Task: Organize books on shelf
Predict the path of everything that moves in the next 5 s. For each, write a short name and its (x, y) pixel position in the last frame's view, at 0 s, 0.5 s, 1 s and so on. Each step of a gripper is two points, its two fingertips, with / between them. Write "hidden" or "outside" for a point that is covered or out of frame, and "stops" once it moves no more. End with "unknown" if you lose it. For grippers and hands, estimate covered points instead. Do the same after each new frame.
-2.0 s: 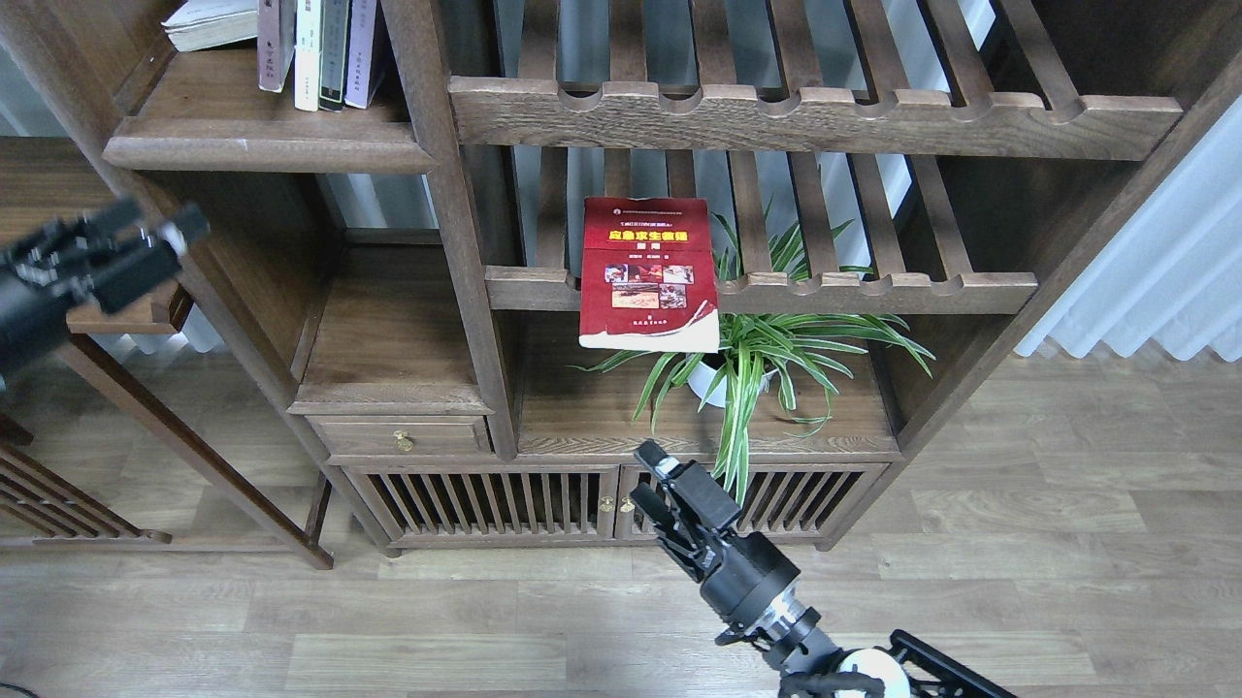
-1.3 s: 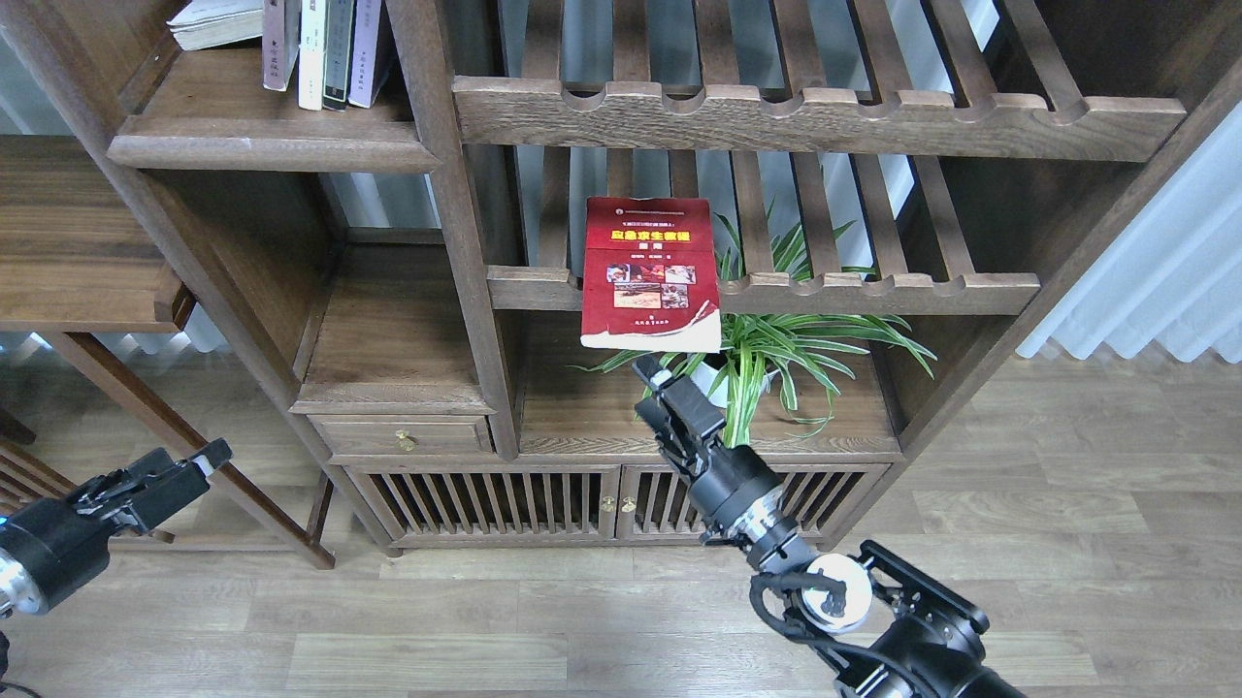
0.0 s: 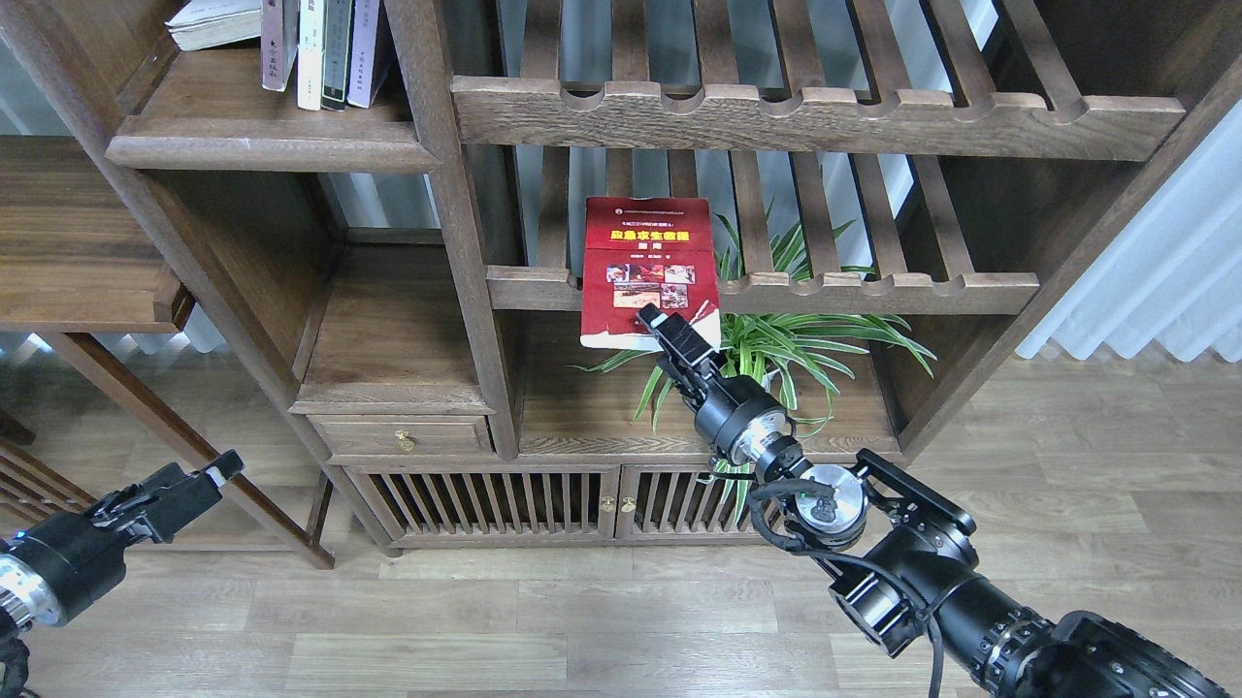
red book with yellow title: (650, 273) (651, 271) (646, 263) (588, 299) (546, 424) (514, 458) (506, 473) (515, 481) (524, 488) (430, 452) (356, 347)
robot's left gripper: (192, 424)/(236, 498) (190, 420)/(235, 494) (189, 421)/(235, 496) (194, 436)/(242, 509) (260, 444)/(322, 506) (290, 400)/(373, 440) (407, 412)/(483, 459) (499, 472)/(505, 476) (501, 483)/(506, 487) (457, 471)/(463, 475) (358, 374)/(363, 378)
robot's right gripper: (683, 318)/(625, 362) (650, 324)/(623, 346) (660, 301)/(655, 305) (594, 334)/(590, 337) (564, 466)/(561, 470) (530, 503)/(526, 508) (513, 532)/(509, 537) (504, 564)/(500, 570) (527, 543)/(522, 550) (573, 512)/(524, 587) (588, 514)/(538, 587)

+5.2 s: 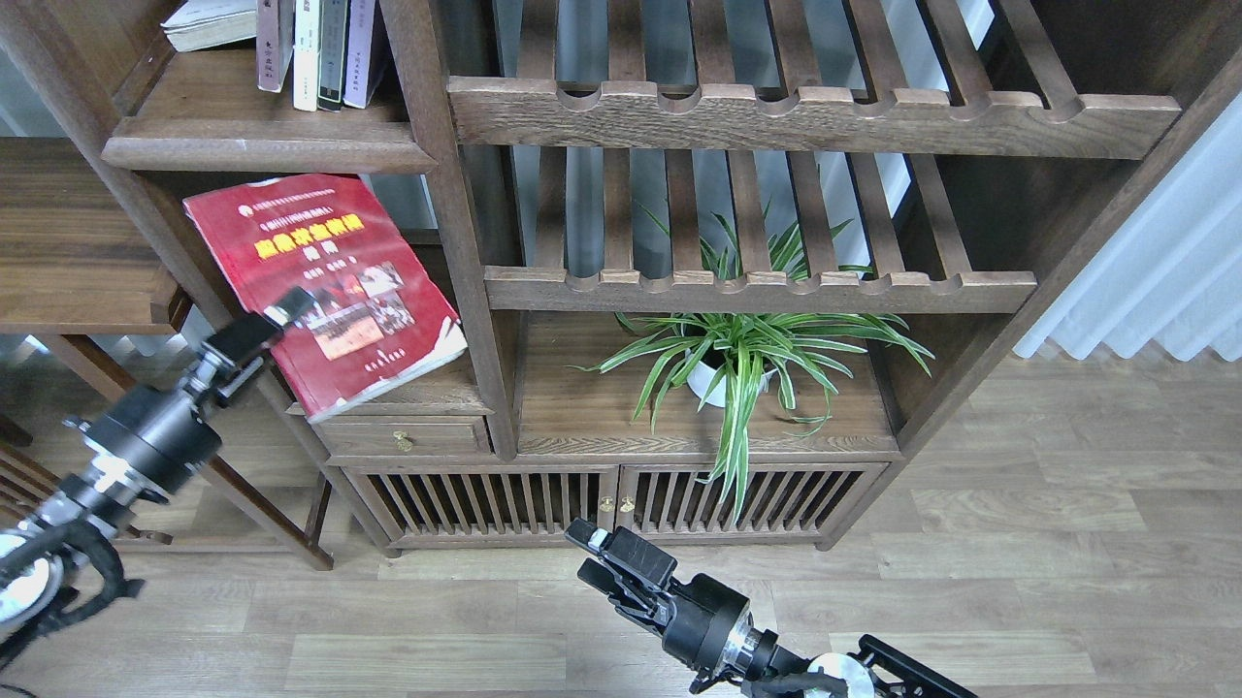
red book with yellow title: (326, 293) (240, 141) (151, 53) (107, 8) hidden hidden hidden (248, 45) (263, 48) stops
maroon book with pale spine: (277, 33) (277, 33) hidden (216, 24) (210, 25) stops
robot's left gripper: (324, 298)/(330, 302) (237, 118)/(243, 124) (148, 54)/(156, 60) outside outside outside outside outside outside outside outside

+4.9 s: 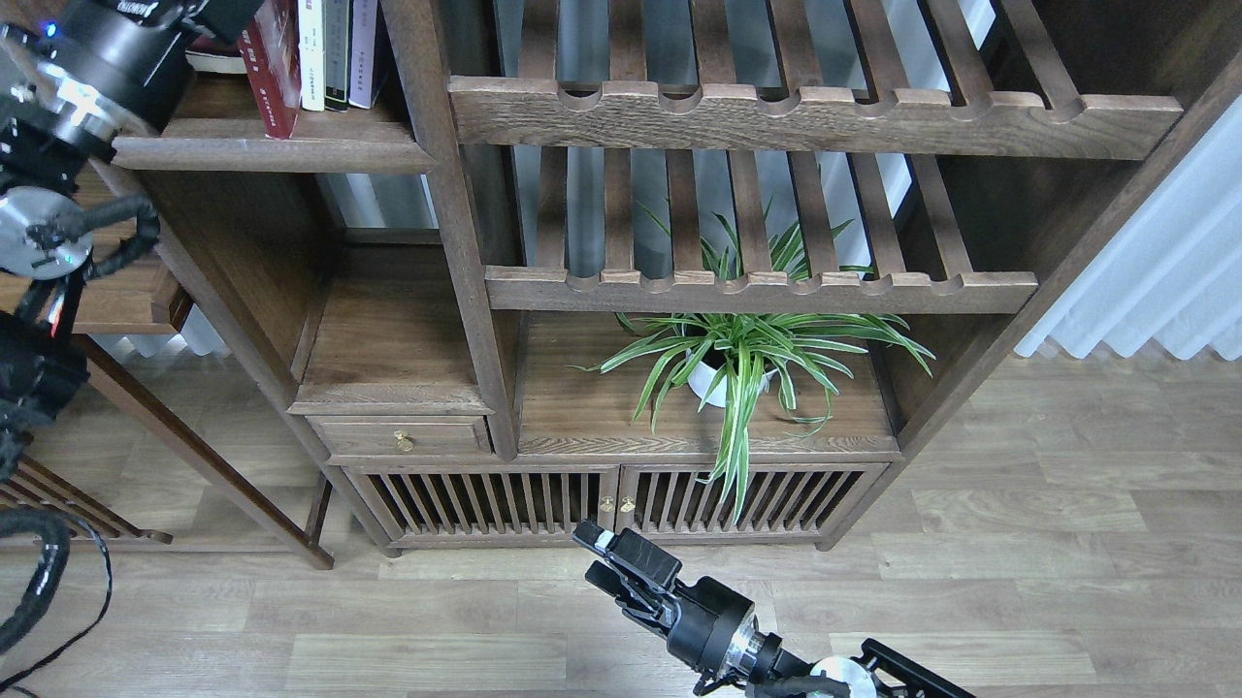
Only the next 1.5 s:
robot's right gripper: (605, 522)/(555, 590) (605, 525)/(555, 593) (606, 526)/(556, 594) (608, 474)/(555, 539)

